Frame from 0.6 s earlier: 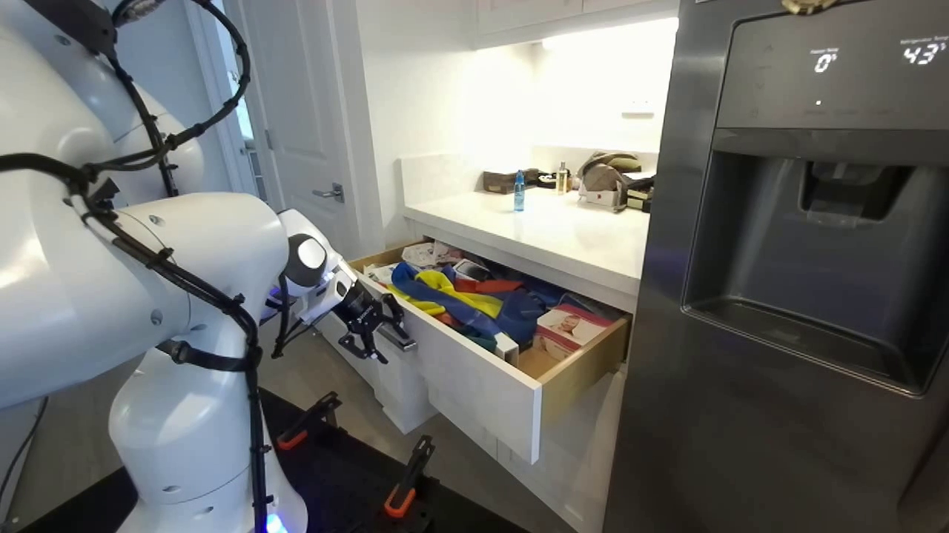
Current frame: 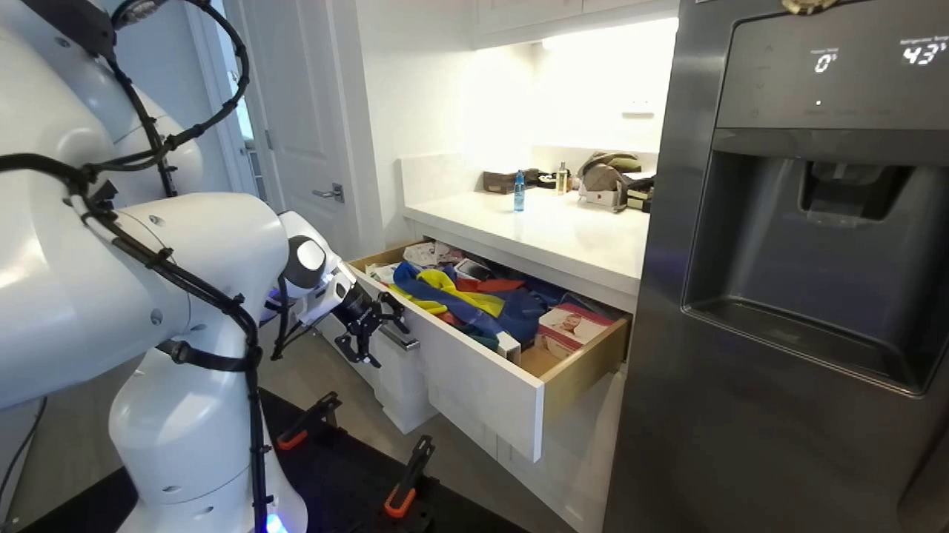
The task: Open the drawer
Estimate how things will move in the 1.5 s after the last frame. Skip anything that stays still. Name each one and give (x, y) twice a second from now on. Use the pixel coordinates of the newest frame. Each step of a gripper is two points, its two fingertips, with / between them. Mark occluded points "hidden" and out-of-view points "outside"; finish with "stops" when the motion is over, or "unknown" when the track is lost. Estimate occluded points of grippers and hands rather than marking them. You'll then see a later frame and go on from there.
gripper: (381, 363)/(406, 332) (380, 340)/(401, 308) (366, 246)/(372, 213) (363, 178)/(363, 146)

